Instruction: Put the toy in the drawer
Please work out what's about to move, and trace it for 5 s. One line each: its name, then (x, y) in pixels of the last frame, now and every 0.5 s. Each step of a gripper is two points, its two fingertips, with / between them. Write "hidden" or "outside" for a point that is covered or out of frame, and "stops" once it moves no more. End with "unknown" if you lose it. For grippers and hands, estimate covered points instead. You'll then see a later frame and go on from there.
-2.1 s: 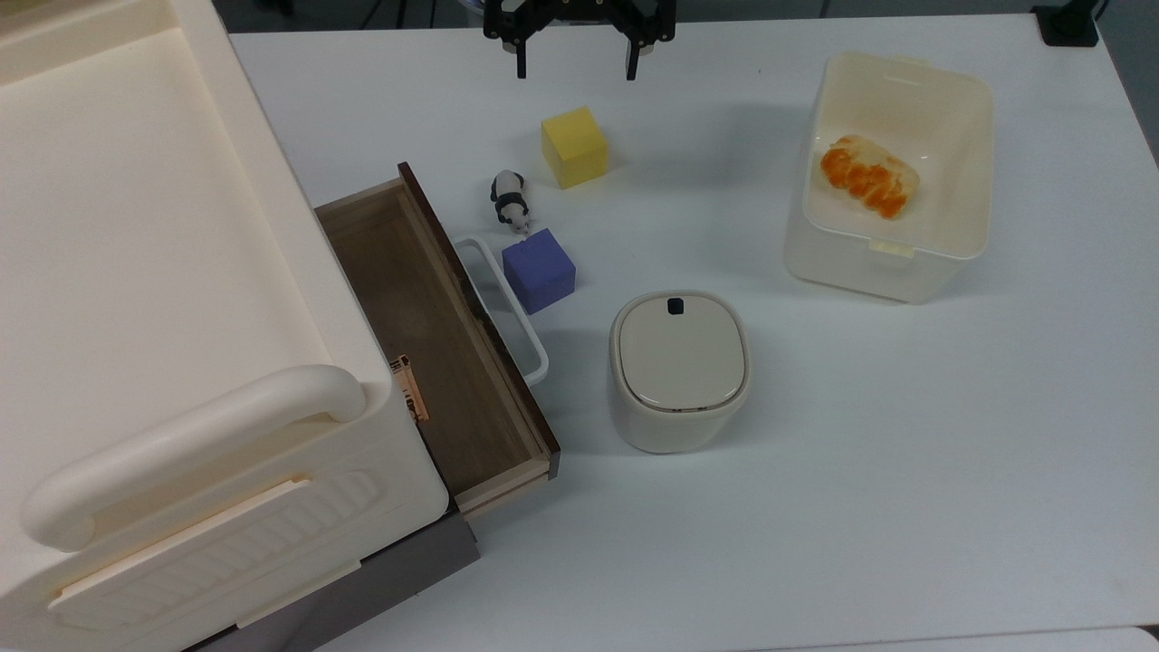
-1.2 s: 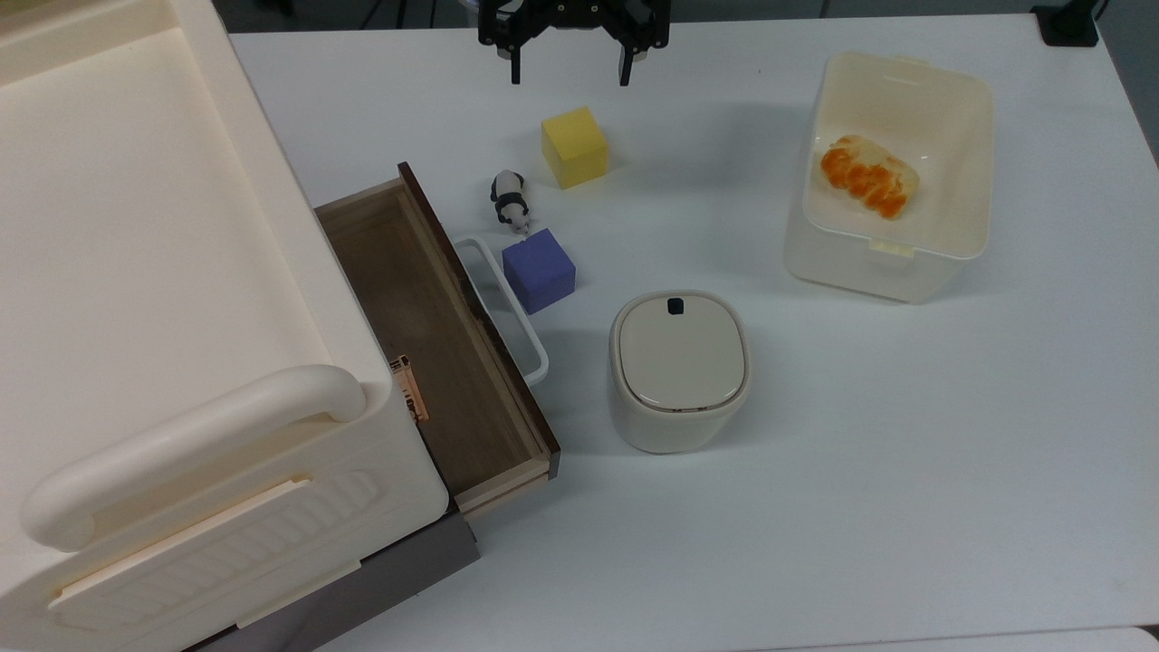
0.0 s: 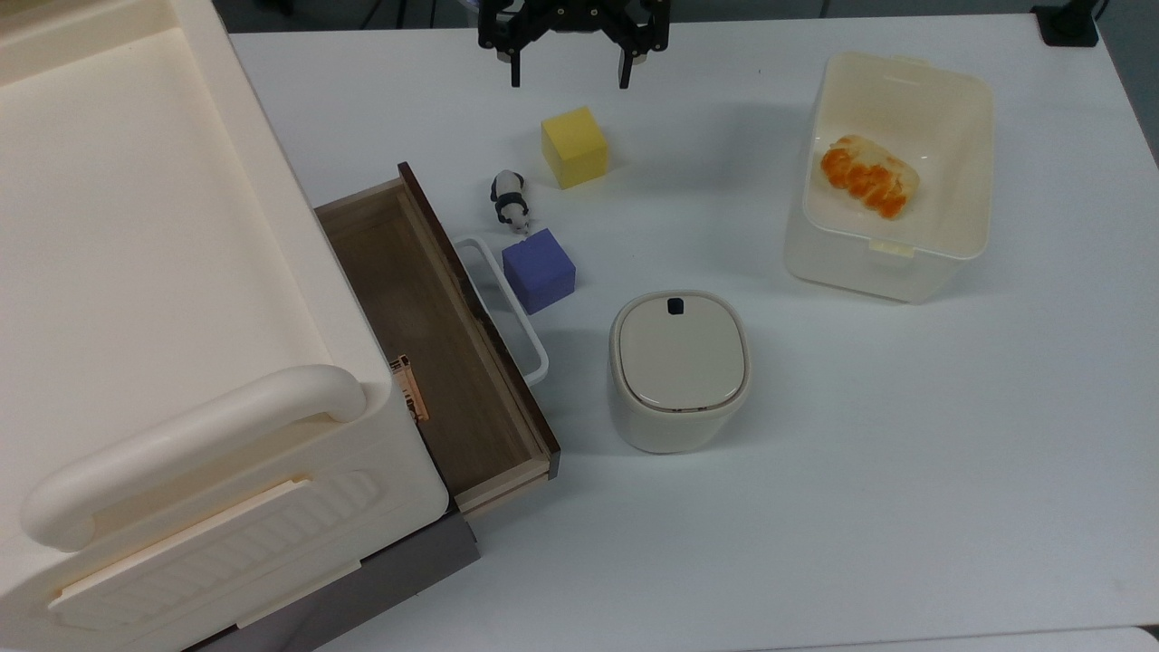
gripper: (519, 80)/(616, 82) (519, 79)/(617, 81) (519, 82)/(616, 84) (514, 59)/(604, 63) (495, 90)/(578, 96) (452, 131)/(532, 137) (447, 161)/(523, 163) (447, 185)/(518, 178) (450, 189)/(516, 177) (454, 190)/(522, 177) (470, 194)/(518, 183)

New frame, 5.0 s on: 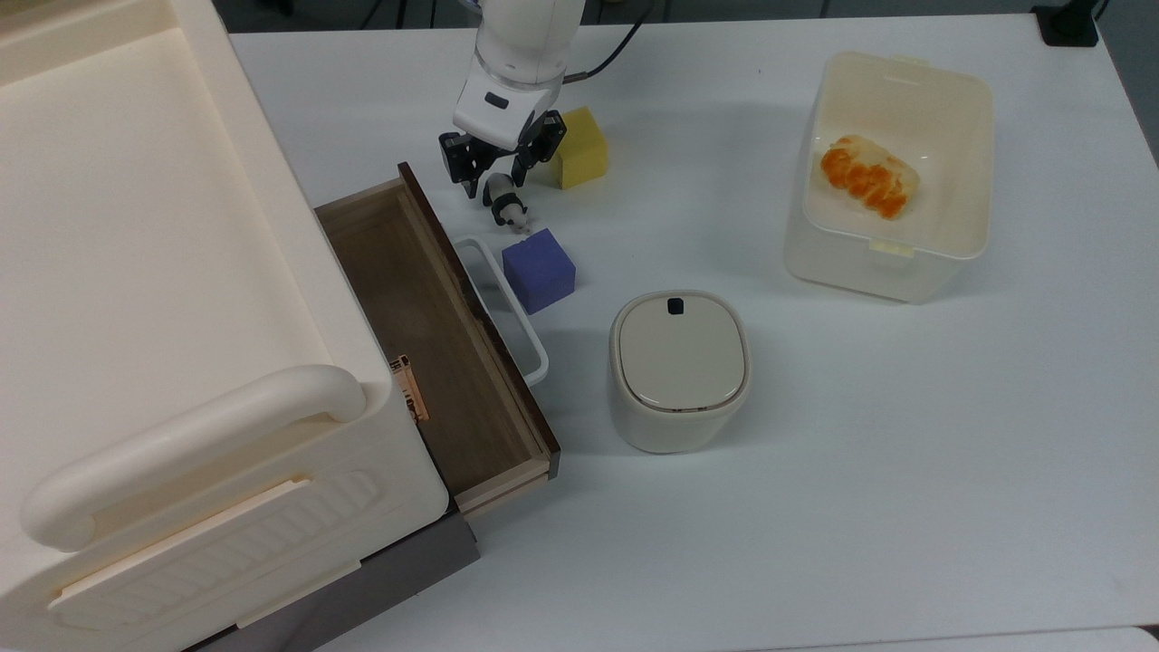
toy panda: (505, 203) (503, 208) (500, 206) (500, 206) (496, 206) (497, 206) (499, 208) (518, 187) (569, 130) (563, 98) (498, 145)
gripper: (471, 194)/(517, 183) (481, 195)/(501, 188) (478, 195)/(498, 188) (476, 196)/(501, 187) (455, 200)/(517, 173) (460, 210)/(518, 180) (475, 213)/(501, 200) (466, 202)/(495, 190) (550, 128)/(579, 114) (553, 84)/(589, 75) (459, 144)/(501, 146)

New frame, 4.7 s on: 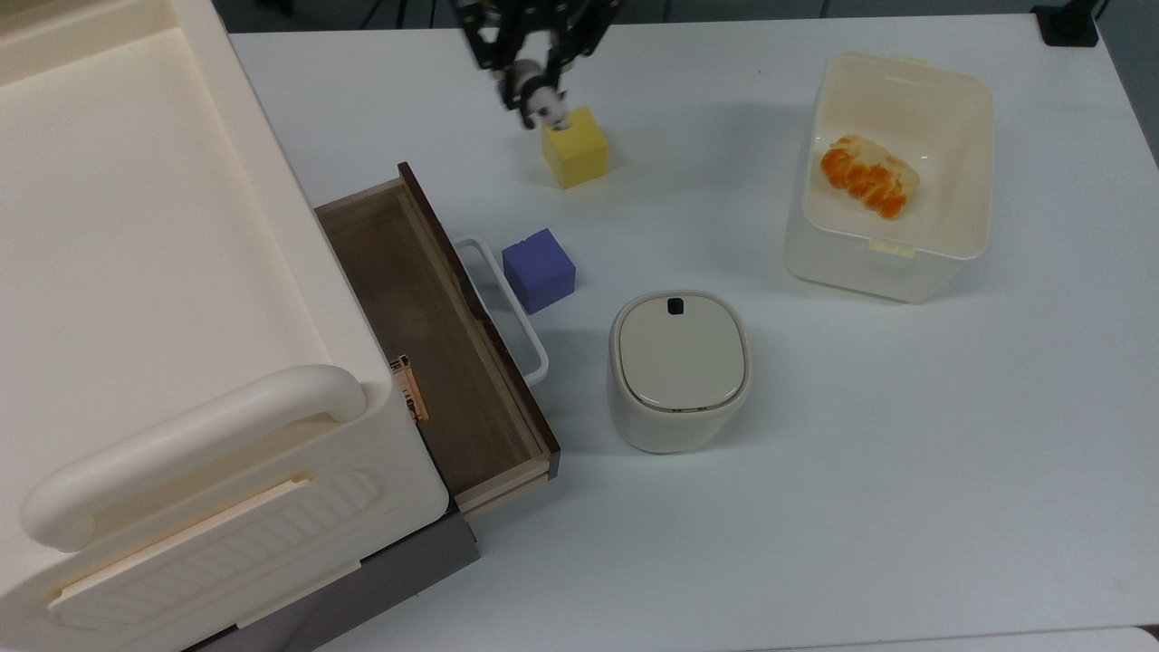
toy panda: (536, 96) (469, 181) (411, 201) (373, 224) (357, 261) (358, 276) (367, 271) stops
gripper: (507, 97)/(547, 92) (446, 172)/(488, 177) (394, 194)/(434, 205) (359, 216)/(397, 228) (359, 220)/(401, 234) (349, 214)/(411, 234) (411, 212)/(483, 228) (476, 159)/(574, 166) (521, 97)/(615, 99) (530, 59)/(629, 63) (502, 40)/(604, 48)

